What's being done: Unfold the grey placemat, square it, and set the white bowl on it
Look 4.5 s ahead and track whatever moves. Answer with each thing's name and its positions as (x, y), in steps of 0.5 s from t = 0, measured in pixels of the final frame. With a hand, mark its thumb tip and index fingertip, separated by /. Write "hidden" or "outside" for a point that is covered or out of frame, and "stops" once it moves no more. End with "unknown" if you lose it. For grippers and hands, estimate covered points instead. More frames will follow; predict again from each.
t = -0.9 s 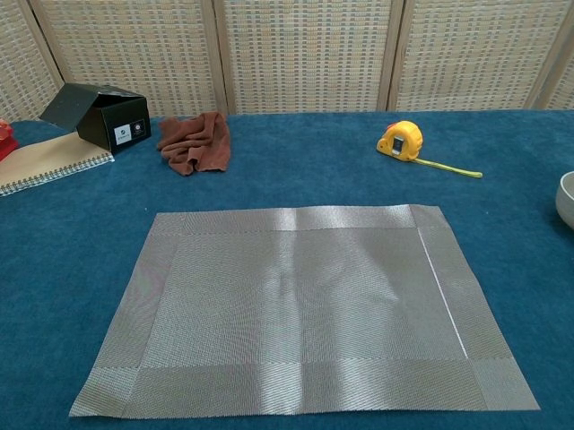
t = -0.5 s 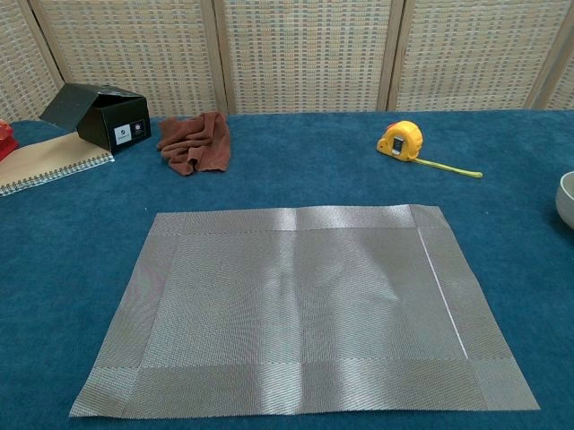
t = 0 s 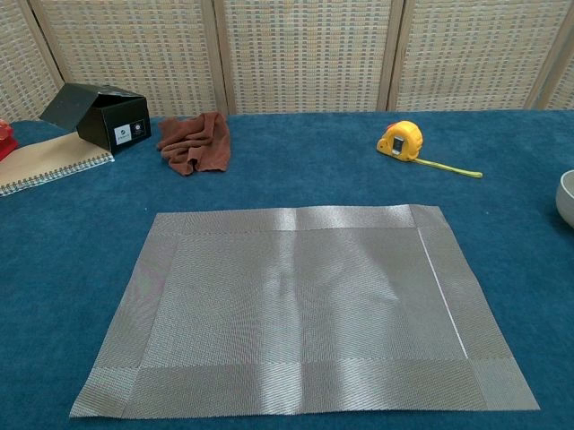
white bowl: (572, 200) (572, 192) (572, 192) (572, 182) (469, 194) (326, 260) (295, 293) stops
five-fingered robot hand: outside outside outside outside (490, 222)/(487, 200) (361, 291)/(354, 271) (346, 345)/(333, 311) (403, 327)/(349, 219) (474, 262)/(428, 161) outside

